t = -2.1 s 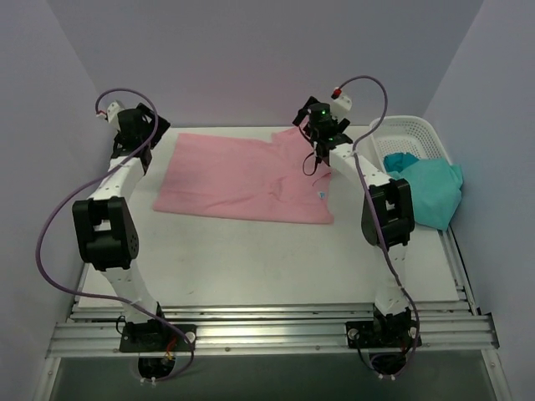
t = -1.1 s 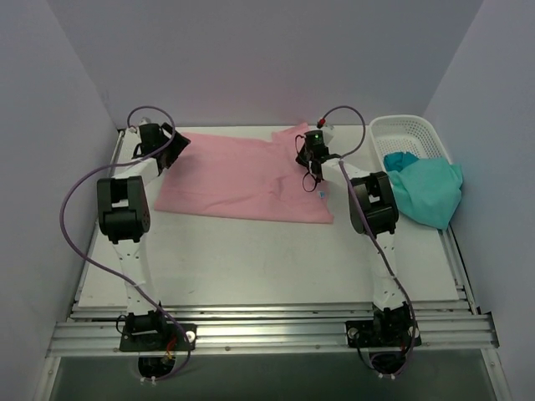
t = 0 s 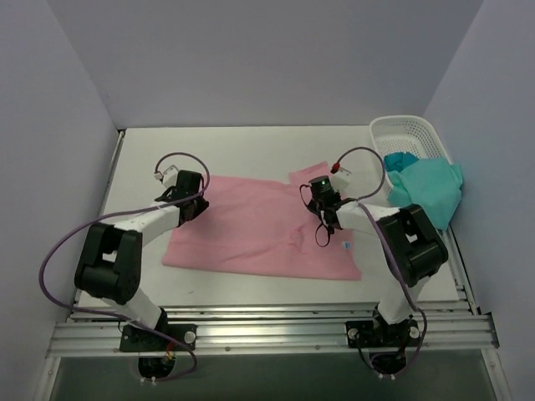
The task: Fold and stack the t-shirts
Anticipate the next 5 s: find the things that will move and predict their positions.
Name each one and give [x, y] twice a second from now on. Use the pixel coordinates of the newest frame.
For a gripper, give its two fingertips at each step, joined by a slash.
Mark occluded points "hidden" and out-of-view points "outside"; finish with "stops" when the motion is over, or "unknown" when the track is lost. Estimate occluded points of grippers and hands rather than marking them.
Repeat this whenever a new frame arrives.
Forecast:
robot's left gripper: [197, 209]/[203, 204] [177, 173]/[199, 154] [179, 176]/[199, 159] [183, 179]/[201, 164] [182, 176]/[200, 160] [178, 176]/[196, 160] [174, 174]/[190, 158] [178, 177]/[193, 161] [188, 181]/[204, 166] [196, 177]/[197, 176] [195, 177]/[195, 177]
robot's right gripper: [315, 205]/[315, 205] [306, 145]/[330, 160] [311, 150]/[331, 160] [310, 150]/[328, 159] [311, 157]/[325, 164] [316, 161]/[317, 161] [317, 163]/[317, 163] [318, 165]/[318, 165] stops

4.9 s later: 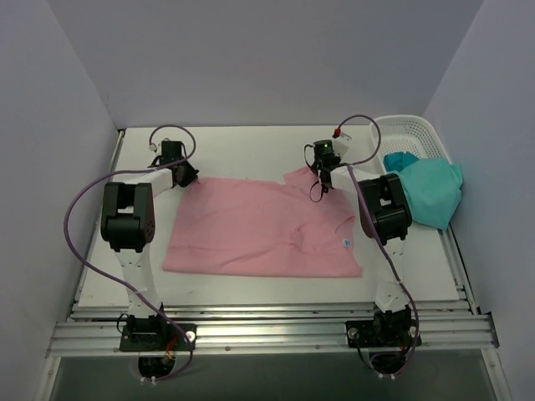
pink t-shirt: [264, 226] [262, 225] [261, 228] [260, 236] [255, 245] [254, 245] [254, 245] [254, 245] [254, 244] [234, 231] [232, 226]
robot's left gripper: [196, 177]/[196, 177] [191, 170]/[191, 170] [188, 177]/[188, 177] [181, 187]/[181, 187] [177, 214]/[177, 214] [161, 243]/[182, 224] [154, 239]/[176, 220] [202, 206]/[225, 196] [221, 183]/[244, 176] [214, 176]/[236, 169] [201, 172]/[223, 163]
robot's right gripper: [320, 168]/[320, 168] [325, 174]/[325, 174] [323, 174]/[323, 174] [328, 188]/[328, 188] [327, 217]/[327, 217] [303, 250]/[329, 262] [293, 244]/[320, 257] [324, 242]/[325, 242] [321, 236]/[321, 236] [294, 199]/[294, 199] [266, 146]/[266, 146]

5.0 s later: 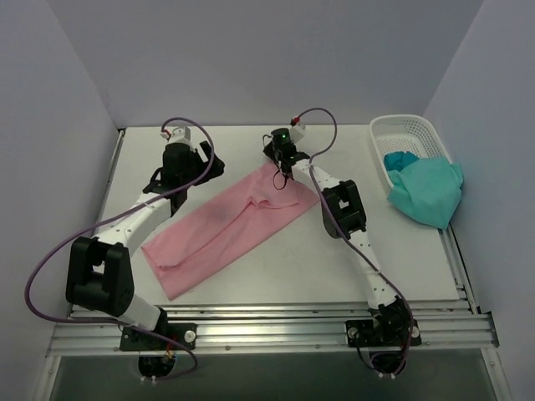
pink t-shirt: [232, 226] [232, 226] [232, 226] [232, 226] [226, 223] [228, 209] [237, 198] stops
robot's left gripper: [202, 172]/[223, 164] [187, 175]/[210, 165] [191, 187]/[213, 177] [204, 188]/[225, 179] [195, 183]/[216, 173] [185, 186]/[206, 175] [182, 182]/[203, 170] [176, 193]/[195, 179] [179, 226]/[196, 210] [178, 239]/[194, 223] [180, 239]/[196, 224]
robot's right gripper: [266, 148]/[266, 148] [255, 122]/[272, 133] [311, 143]/[334, 159] [304, 198]/[311, 201] [288, 192]/[293, 195] [277, 164]/[279, 165] [261, 134]/[277, 143] [274, 139]/[293, 150] [239, 235]/[262, 241] [223, 259]/[245, 265] [240, 268]/[241, 268]

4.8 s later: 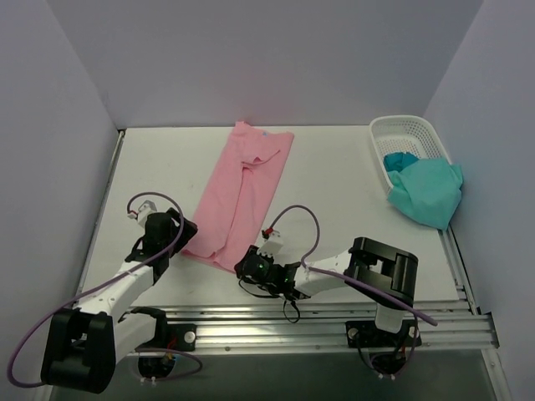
pink t-shirt: [239, 196] [240, 196] [250, 194] [254, 193] [254, 193] [256, 193] [257, 193] [257, 193] [259, 196] [259, 199] [258, 194]
robot's left gripper: [180, 240]/[195, 225] [184, 246]/[198, 232] [200, 249]/[215, 238] [202, 255]/[217, 244] [213, 257]/[228, 246] [226, 255]/[236, 249] [225, 259]/[232, 254] [227, 260]/[233, 257] [235, 259]/[235, 259] [227, 265]/[227, 265] [232, 253]/[232, 253]
robot's right gripper: [237, 268]/[240, 268] [246, 266]/[246, 266] [264, 258]/[264, 258] [280, 256]/[280, 256] [278, 253]/[278, 253] [278, 251]/[278, 251] [285, 254]/[285, 254] [287, 255]/[287, 255] [289, 257]/[289, 257] [299, 266]/[299, 266] [295, 246]/[295, 246]

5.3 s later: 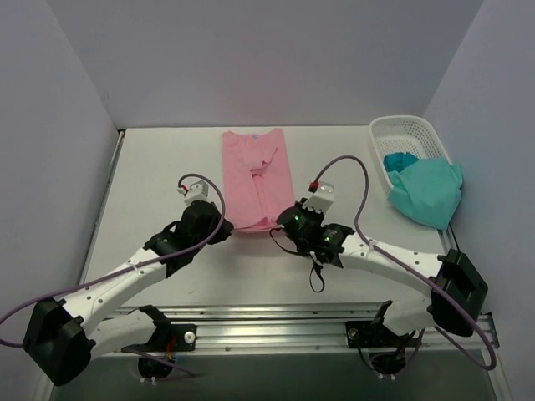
pink t-shirt: [258, 182] [258, 180] [258, 175] [257, 168] [249, 163] [248, 164] [248, 164] stops
robot's left gripper: [231, 225]/[231, 225] [229, 205]/[229, 205] [233, 180]/[233, 180] [229, 172]/[229, 172] [217, 150]/[233, 138] [208, 149]/[225, 136] [210, 176]/[227, 162] [210, 173]/[227, 160] stops
robot's right gripper: [297, 217]/[297, 217] [292, 188]/[292, 188] [283, 171]/[283, 171] [283, 164]/[283, 164] [278, 134]/[301, 142] [278, 138]/[278, 138] [247, 166]/[247, 166] [260, 164]/[260, 164] [273, 151]/[273, 151] [291, 140]/[293, 141] [254, 133]/[254, 133]

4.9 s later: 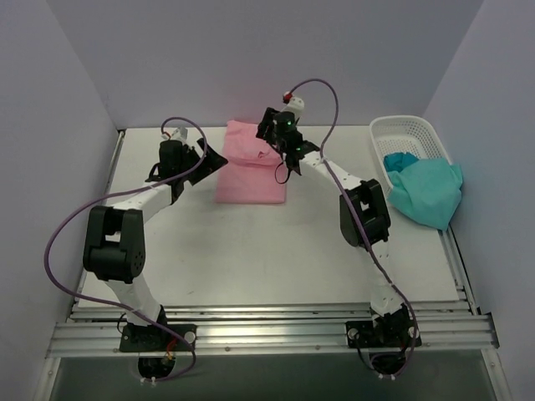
robot's left gripper: [210, 171]/[227, 160] [210, 173]/[227, 161] [210, 173]/[227, 162] [211, 173]/[227, 161] [211, 172]/[227, 160] [211, 174]/[228, 163] [217, 178]/[235, 168] [234, 223]/[249, 210] [242, 212]/[252, 196] [238, 208]/[247, 193] [238, 205]/[243, 196]
robot's right gripper: [262, 127]/[272, 130] [259, 164]/[259, 164] [263, 174]/[263, 174] [267, 164]/[267, 164] [274, 160]/[274, 160] [266, 152]/[277, 157] [280, 146]/[301, 153] [298, 196]/[317, 204] [292, 190]/[308, 198] [296, 190]/[297, 191] [296, 191]/[296, 191]

